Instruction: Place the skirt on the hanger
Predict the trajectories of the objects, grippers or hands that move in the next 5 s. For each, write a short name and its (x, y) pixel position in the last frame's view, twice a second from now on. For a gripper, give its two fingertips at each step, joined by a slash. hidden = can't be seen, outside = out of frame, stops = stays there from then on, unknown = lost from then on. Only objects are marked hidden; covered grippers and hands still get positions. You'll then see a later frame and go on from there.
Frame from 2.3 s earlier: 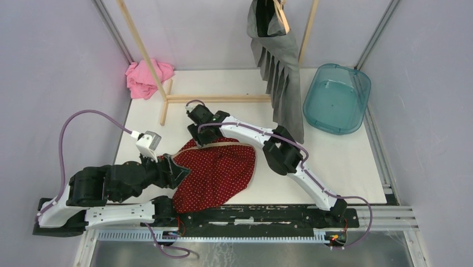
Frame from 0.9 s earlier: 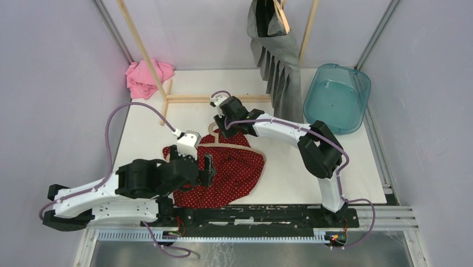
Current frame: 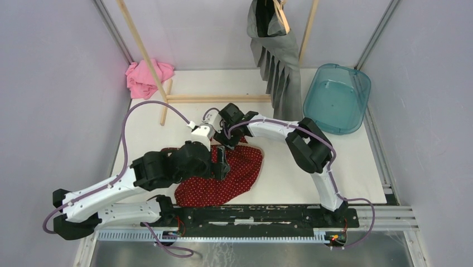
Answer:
red polka-dot skirt: (215, 173) (217, 171) (221, 168) (222, 165) (223, 162) (222, 165) (223, 168) (227, 172) (233, 173) (237, 174) (237, 175)
wooden hanger: (216, 146) (220, 142) (225, 136) (227, 128) (227, 125) (225, 129) (223, 135) (224, 144) (235, 149) (243, 151) (243, 151)
robot's left gripper: (208, 163)/(229, 167) (205, 156)/(225, 158) (205, 148)/(225, 148) (200, 137)/(219, 139) (193, 122)/(212, 124) (196, 112)/(214, 113) (208, 117)/(223, 120) (213, 128)/(224, 135) (215, 131)/(226, 138) (222, 132)/(233, 133) (239, 151)/(251, 151)
robot's right gripper: (226, 148)/(230, 141) (232, 145)/(233, 143) (239, 140)/(240, 138) (242, 133)/(243, 132) (245, 132)/(246, 130) (244, 136)/(245, 134) (241, 144)/(242, 142) (237, 145)/(238, 143) (236, 141)/(236, 141) (251, 127)/(255, 124) (259, 131)/(264, 128)

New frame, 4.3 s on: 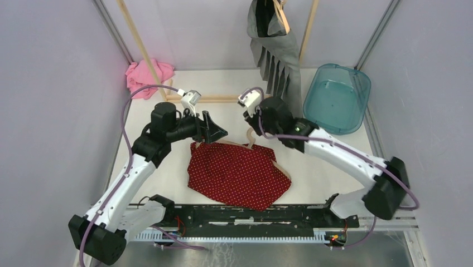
gray pleated skirt on a hanger: (278, 63) (279, 62) (279, 61) (278, 60) (281, 58) stops
robot's left gripper: (215, 129)/(227, 132) (241, 147)/(253, 148) (237, 153)/(249, 152) (236, 153)/(248, 153) (233, 154)/(245, 153) (233, 155)/(245, 154) (232, 155)/(244, 154) (231, 155)/(243, 155) (228, 152)/(240, 151) (228, 136)/(240, 136) (230, 142)/(241, 143)
robot's right gripper: (248, 123)/(251, 121) (256, 131)/(261, 129) (259, 132)/(264, 129) (256, 128)/(261, 124) (250, 131)/(259, 123) (252, 133)/(258, 126) (247, 137)/(252, 128) (247, 131)/(248, 129) (252, 125)/(253, 123) stops

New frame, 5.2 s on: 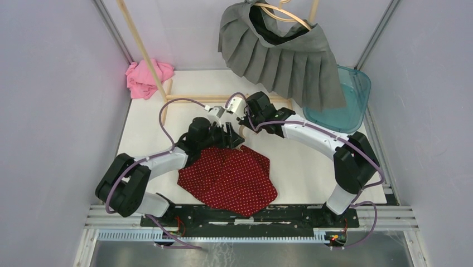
red polka-dot skirt: (228, 177) (228, 178) (228, 177) (229, 176) (230, 174) (230, 159) (225, 142) (212, 129) (198, 112) (201, 84) (206, 65)
wooden hanger: (234, 149) (234, 150) (234, 149) (235, 148) (236, 143) (234, 129) (225, 108) (208, 89) (189, 69) (187, 48) (192, 35)
robot's left gripper: (234, 137)/(244, 139) (239, 138)/(248, 140) (244, 140)/(246, 141) (245, 140)/(246, 141) (243, 133)/(245, 134) (238, 115)/(240, 116) (229, 96)/(232, 97) (208, 76)/(211, 76) (189, 54)/(193, 53) (187, 32)/(191, 31) (192, 15)/(196, 14)
robot's right gripper: (249, 125)/(250, 123) (248, 125)/(249, 123) (247, 123)/(248, 122) (247, 122)/(248, 120) (251, 109)/(259, 101) (271, 92)/(284, 86) (281, 95)/(294, 89) (290, 96)/(304, 90) (287, 98)/(300, 93) (282, 108)/(294, 102) (274, 119)/(285, 114)

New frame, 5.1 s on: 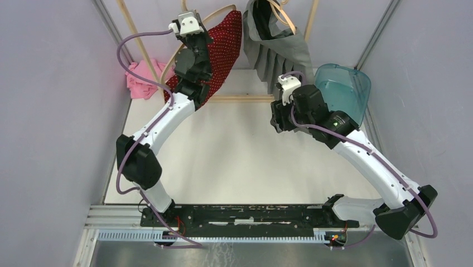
red polka-dot skirt: (207, 60) (209, 54) (215, 47) (217, 45) (221, 43) (225, 40) (226, 42) (225, 48) (220, 46) (216, 47) (212, 49)
wooden hanger: (194, 32) (196, 24) (201, 20) (204, 18) (208, 15) (212, 12) (213, 15) (210, 23) (205, 20) (203, 17) (201, 13)
robot's left gripper: (194, 14)/(198, 13) (192, 9)/(196, 8) (198, 3)/(202, 2) (202, 2)/(206, 1) (204, 1)/outside outside outside (208, 13)/(211, 11) (194, 1)/outside outside outside
robot's right gripper: (272, 121)/(283, 116) (268, 122)/(279, 117) (267, 122)/(278, 117) (267, 122)/(278, 117) (267, 124)/(277, 119) (268, 125)/(278, 120) (269, 126)/(279, 122) (268, 127)/(279, 122) (268, 127)/(277, 123) stops

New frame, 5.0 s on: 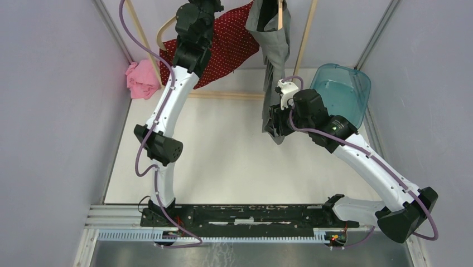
wooden hanger: (201, 13) (200, 15) (200, 16) (200, 15) (201, 14) (202, 13) (205, 20) (207, 20) (211, 20) stops
robot's left gripper: outside outside outside (201, 6)/(217, 6) (188, 38)/(208, 39) (183, 56)/(207, 57) (166, 101)/(188, 97) (165, 130)/(185, 123) (152, 139)/(170, 129) (158, 137)/(176, 131) (159, 130)/(177, 124)
robot's right gripper: (265, 128)/(274, 123) (264, 128)/(273, 124) (263, 128)/(272, 123) (259, 132)/(270, 126) (254, 137)/(268, 130) (258, 145)/(273, 137) (278, 150)/(297, 144) (313, 137)/(335, 142) (333, 139)/(351, 150) (329, 129)/(348, 138) (317, 126)/(337, 130)

